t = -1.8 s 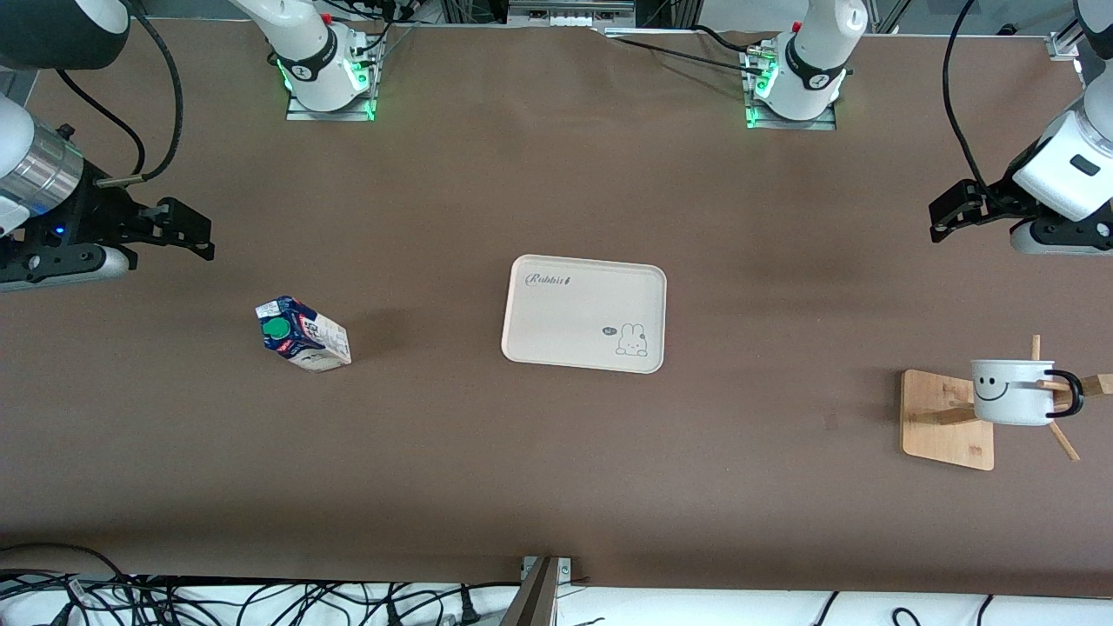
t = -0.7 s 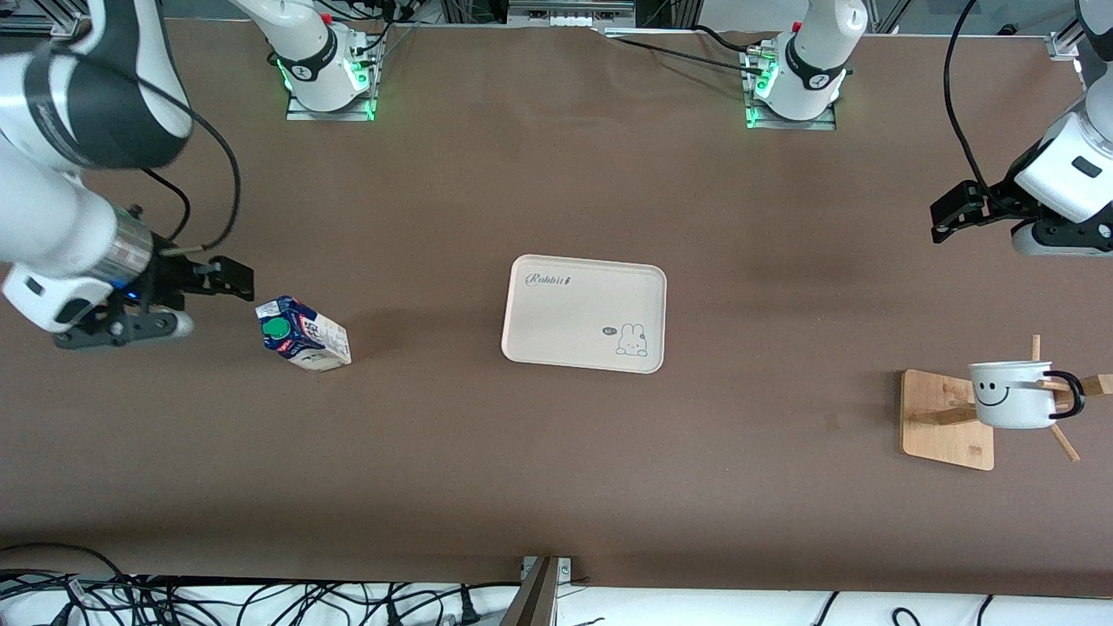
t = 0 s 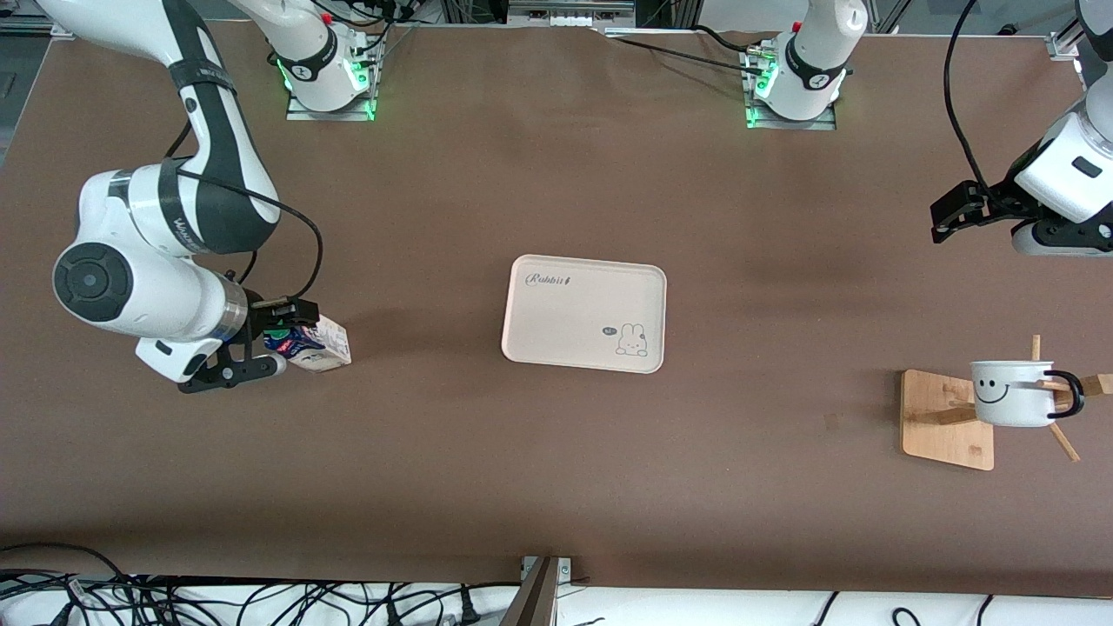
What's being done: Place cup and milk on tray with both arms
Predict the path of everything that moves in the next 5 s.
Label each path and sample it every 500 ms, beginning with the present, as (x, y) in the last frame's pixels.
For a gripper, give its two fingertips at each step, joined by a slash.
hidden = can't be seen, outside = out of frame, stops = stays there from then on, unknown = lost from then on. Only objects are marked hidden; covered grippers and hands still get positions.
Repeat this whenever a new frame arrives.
blue and white milk carton: (304, 334) (304, 334) (303, 335) (336, 333) (418, 325) (512, 316) (540, 314) stops
robot's left gripper: (937, 237)/(1009, 238) (937, 237)/(1009, 238) (937, 237)/(1009, 238) (931, 253)/(1002, 254) (973, 319)/(1041, 311) (978, 366)/(1023, 340) (985, 379)/(1009, 351) (1000, 402)/(1025, 375) (999, 401)/(1011, 387) (1000, 392)/(1004, 387) (997, 389)/(999, 387)
robot's right gripper: (254, 333)/(310, 322) (250, 341)/(301, 327) (268, 333)/(299, 324) (296, 329)/(318, 324) (409, 306)/(433, 303) (509, 294)/(532, 292) (521, 301)/(545, 300) (508, 300)/(558, 303) (475, 302)/(531, 307) (284, 282)/(347, 280) (189, 249)/(251, 242)

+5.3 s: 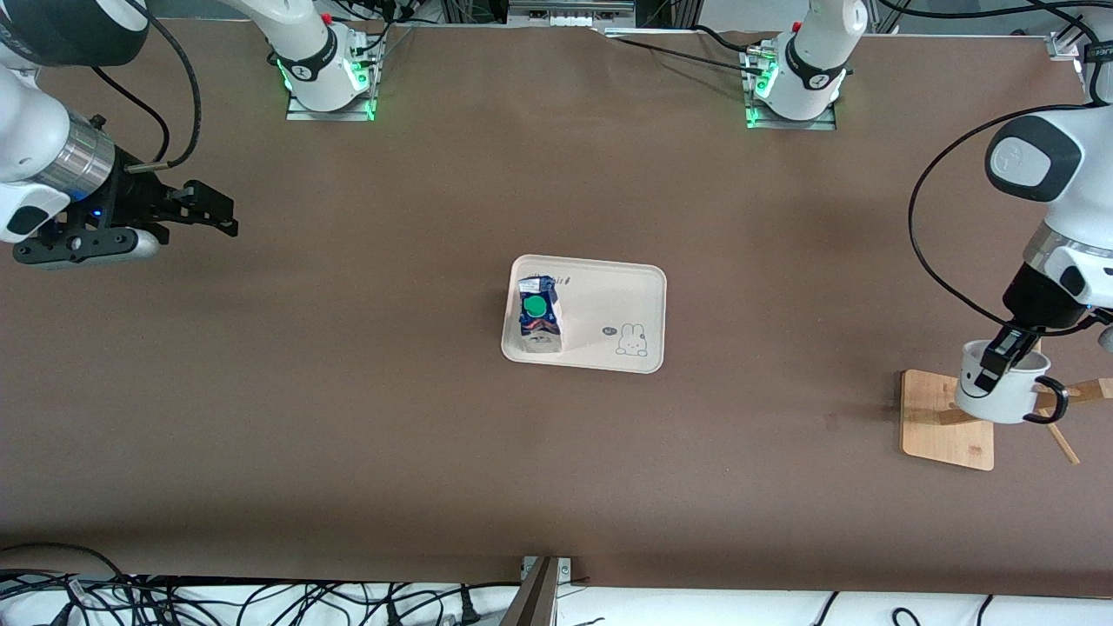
white smiley cup: (1005, 384) (921, 337) (810, 309) (720, 287) hidden hidden hidden hidden (642, 296) stops
robot's left gripper: (984, 388)/(986, 386) (897, 337)/(900, 335) (808, 257)/(812, 257) (690, 280)/(694, 281) (612, 287)/(616, 286) (613, 289)/(616, 288) (611, 297)/(623, 295) (617, 300)/(663, 290) (718, 292)/(777, 278) (847, 266)/(913, 263) (935, 261)/(1007, 271)
robot's right gripper: (171, 239)/(234, 232) (161, 241)/(227, 232) (157, 244)/(224, 235) (147, 252)/(215, 244) (155, 263)/(222, 254) (154, 263)/(222, 255) (155, 264)/(222, 256) (157, 271)/(224, 263) (155, 268)/(222, 260) (150, 264)/(217, 256) (154, 253)/(221, 245)

